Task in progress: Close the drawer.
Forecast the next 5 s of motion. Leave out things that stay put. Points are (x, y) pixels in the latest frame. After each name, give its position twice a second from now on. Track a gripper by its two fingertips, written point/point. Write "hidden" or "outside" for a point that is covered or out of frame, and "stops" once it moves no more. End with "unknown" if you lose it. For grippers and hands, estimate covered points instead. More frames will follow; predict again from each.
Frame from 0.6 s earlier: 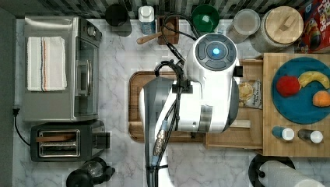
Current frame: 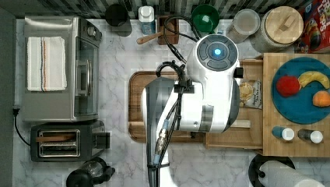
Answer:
wooden drawer with black handle: (237, 103) (237, 103) (237, 103) (237, 103) (237, 103) (237, 103) (237, 103) (238, 103) (243, 103) (253, 104) (268, 104)
small bag of chips: (239, 93) (239, 93) (239, 93) (239, 93) (239, 93) (239, 93) (239, 93) (241, 93) (245, 94) (255, 94) (263, 94)
pale wooden block: (236, 123) (236, 123) (236, 123) (236, 123) (236, 123) (236, 123) (236, 123) (237, 123) (242, 124) (252, 124) (260, 124)
gripper: (196, 89)/(192, 85) (199, 91)/(186, 80) (197, 92)/(172, 85) (174, 98)/(161, 99) (167, 97)/(162, 98) (175, 102)/(171, 102) (184, 106)/(180, 107) (189, 105)/(185, 106) (197, 105)/(193, 106) (207, 105)/(203, 106) (225, 107)/(221, 107)

